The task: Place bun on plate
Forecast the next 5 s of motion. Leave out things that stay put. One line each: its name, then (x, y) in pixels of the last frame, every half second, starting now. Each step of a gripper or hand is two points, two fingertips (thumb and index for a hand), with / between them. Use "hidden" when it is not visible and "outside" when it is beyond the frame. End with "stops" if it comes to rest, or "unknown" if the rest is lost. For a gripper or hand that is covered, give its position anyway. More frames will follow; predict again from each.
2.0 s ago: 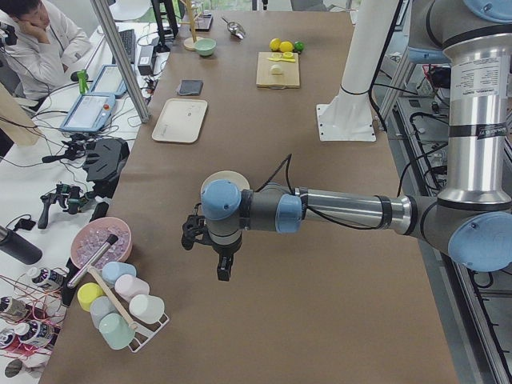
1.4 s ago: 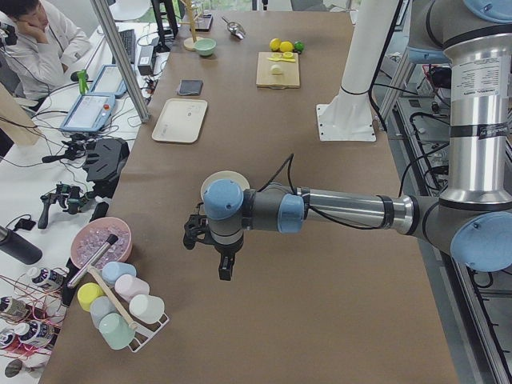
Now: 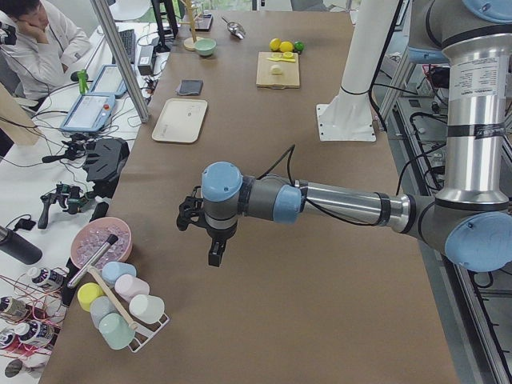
round cream plate: hidden hidden (226, 190) (226, 190) (226, 190) (226, 190) (225, 188) (225, 178) (225, 168) (233, 143) (241, 118)
robot's left gripper: (217, 261)/(225, 234) (194, 253)/(208, 228) (188, 250)/(202, 226) (196, 240)/(206, 217) (203, 228)/(210, 207) (214, 219)/(219, 198) (220, 218)/(224, 200) (223, 211)/(223, 207) (221, 191)/(221, 191) (224, 161)/(224, 160) (236, 138)/(236, 138)
robot's right gripper: (263, 9)/(261, 2) outside (256, 0)/outside (251, 19)/(251, 14) (250, 38)/(252, 32) stops

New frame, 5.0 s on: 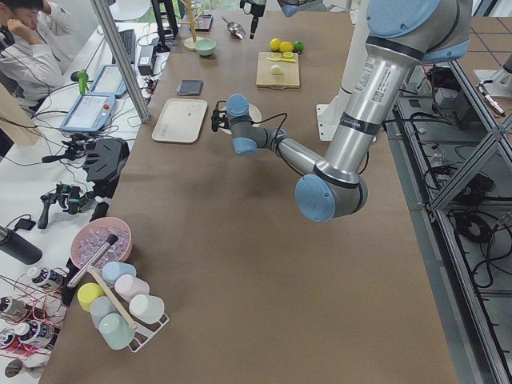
round cream plate: (241, 118) (249, 118) (257, 117) stops
hand on the right: (43, 10)/(40, 5) (45, 11)/(41, 6) (46, 12)/(42, 7) (56, 24)/(56, 22) (66, 37)/(69, 36) (71, 44)/(77, 44) (70, 45)/(76, 46) (69, 44)/(75, 45) (68, 44)/(73, 45) (66, 43)/(72, 44) (64, 41)/(70, 42)
robot's left gripper: (236, 138)/(236, 138) (249, 131)/(249, 131) (254, 131)/(255, 130) (251, 135)/(253, 126) (235, 133)/(238, 116) (202, 158)/(209, 141) (176, 216)/(191, 194) (181, 243)/(194, 217) stops
robot's right gripper: (251, 42)/(253, 36) (251, 42)/(253, 36) (251, 42)/(253, 36) (251, 42)/(253, 37) (253, 48)/(256, 43) (260, 62)/(263, 55) (265, 69)/(268, 62) (268, 72)/(270, 65) (275, 78)/(276, 70) stops

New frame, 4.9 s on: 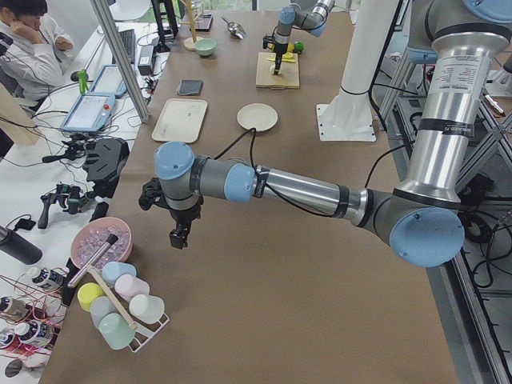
small pale bun: (276, 70) (274, 72) (266, 84) (260, 98) (255, 111) stops
hand on the left: (13, 26)/(14, 19) (14, 23)/(16, 17) (37, 25)/(35, 17) (46, 26)/(42, 18) (47, 26)/(43, 18) (47, 26)/(43, 18) (47, 26)/(43, 18) (47, 26)/(43, 18) (47, 26)/(43, 18) (47, 26)/(46, 20) (47, 25)/(52, 22)
hand on the right: (65, 42)/(71, 44) (63, 37)/(68, 38) (59, 31)/(61, 28) (57, 28)/(58, 24) (57, 28)/(58, 24) (57, 28)/(58, 24) (57, 28)/(58, 24) (57, 28)/(58, 24) (57, 28)/(58, 24) (59, 31)/(61, 27) (66, 36)/(69, 36)
robot's left gripper: (184, 245)/(197, 219) (185, 247)/(197, 221) (187, 254)/(199, 227) (195, 261)/(205, 234) (195, 261)/(205, 234) (195, 262)/(205, 234) (200, 268)/(209, 240) (224, 284)/(230, 255) (232, 281)/(237, 253) stops
robot's right gripper: (275, 77)/(276, 72) (274, 77)/(274, 76) (265, 90)/(265, 89) (257, 103)/(257, 102) (253, 116)/(255, 111) (251, 117)/(255, 106) (242, 108)/(247, 97) (230, 86)/(234, 77) (221, 61)/(224, 52) (227, 36)/(229, 28) (248, 18)/(248, 11)

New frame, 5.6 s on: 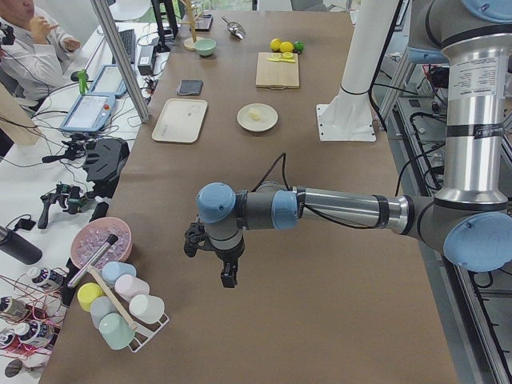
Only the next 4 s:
hand on the left: (47, 24)/(58, 26) (43, 22)/(52, 24) (39, 21)/(46, 23) (39, 21)/(44, 23) (44, 24)/(49, 25) (47, 27)/(50, 25) (33, 22)/(33, 17) (19, 18)/(15, 9) (18, 19)/(15, 10)
hand on the right: (73, 43)/(78, 45) (72, 41)/(78, 44) (72, 39)/(78, 42) (69, 36)/(74, 39) (61, 31)/(63, 34) (56, 27)/(55, 30) (63, 32)/(65, 34) (70, 36)/(75, 39) (69, 34)/(74, 36)

